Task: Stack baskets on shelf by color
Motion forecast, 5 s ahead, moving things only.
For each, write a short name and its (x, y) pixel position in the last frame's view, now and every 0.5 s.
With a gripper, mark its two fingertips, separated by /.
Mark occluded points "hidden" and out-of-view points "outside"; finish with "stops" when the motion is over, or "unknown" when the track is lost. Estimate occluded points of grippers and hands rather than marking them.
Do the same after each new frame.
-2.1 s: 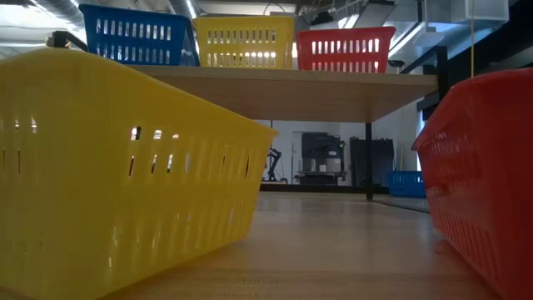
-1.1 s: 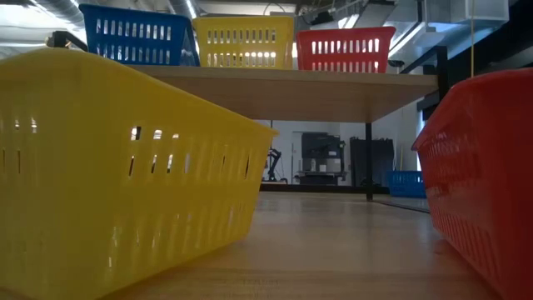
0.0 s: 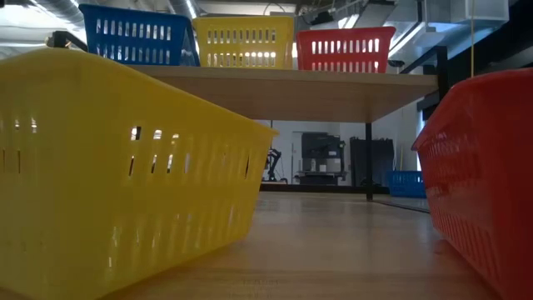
blue plastic basket: hidden hidden (150, 4) (139, 19) (139, 31) (140, 36) (140, 36) (141, 36) (145, 37) (145, 33) (143, 33)
left gripper: outside outside outside outside (165, 35)/(180, 36) (170, 33)/(187, 35) (177, 32)/(190, 32) (179, 37)/(190, 37) (180, 37)/(189, 37) (177, 31)/(186, 31) (173, 22)/(192, 23)

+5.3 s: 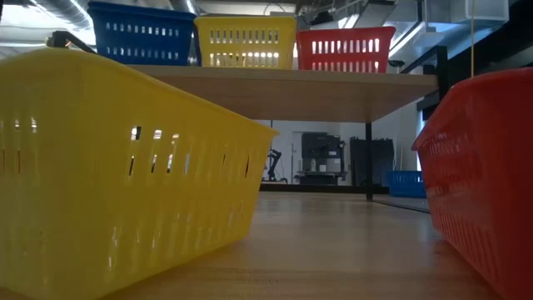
red plastic basket: (508, 182) (508, 182) (508, 182) (508, 182) (508, 182) (508, 182) (506, 183) (502, 184) (499, 166) (468, 40) hidden

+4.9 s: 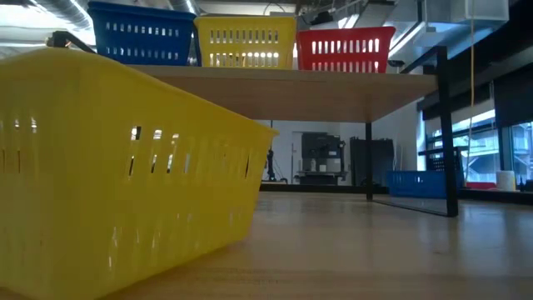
red plastic basket: hidden hidden (343, 0) (344, 18) (345, 28) (346, 39) (347, 47) stops
right gripper: outside outside outside (379, 8)/(386, 11) (372, 12)/(380, 15) (365, 15)/(375, 20) (360, 17)/(370, 23) outside outside outside outside

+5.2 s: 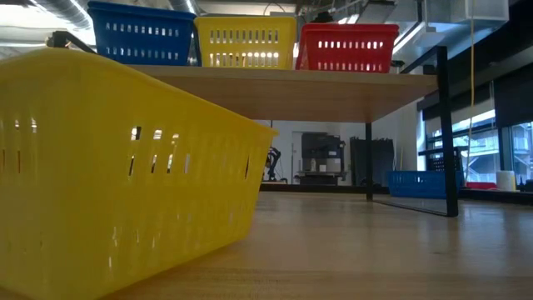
yellow plastic basket: hidden hidden hidden hidden hidden hidden hidden hidden hidden (336, 0) (280, 2)

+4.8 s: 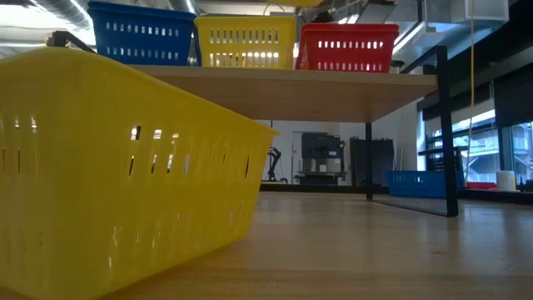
yellow plastic basket: (246, 43) (246, 43) (247, 44) (245, 50) (244, 52) stops
yellow plastic basket: (288, 0) (267, 5) (247, 10) (243, 18) (241, 21) (239, 22) stops
right gripper: outside outside (283, 27)/(290, 30) (282, 38)/(288, 43) (279, 38)/(286, 44) (275, 36)/(283, 42) (272, 34)/(280, 40) outside outside outside outside

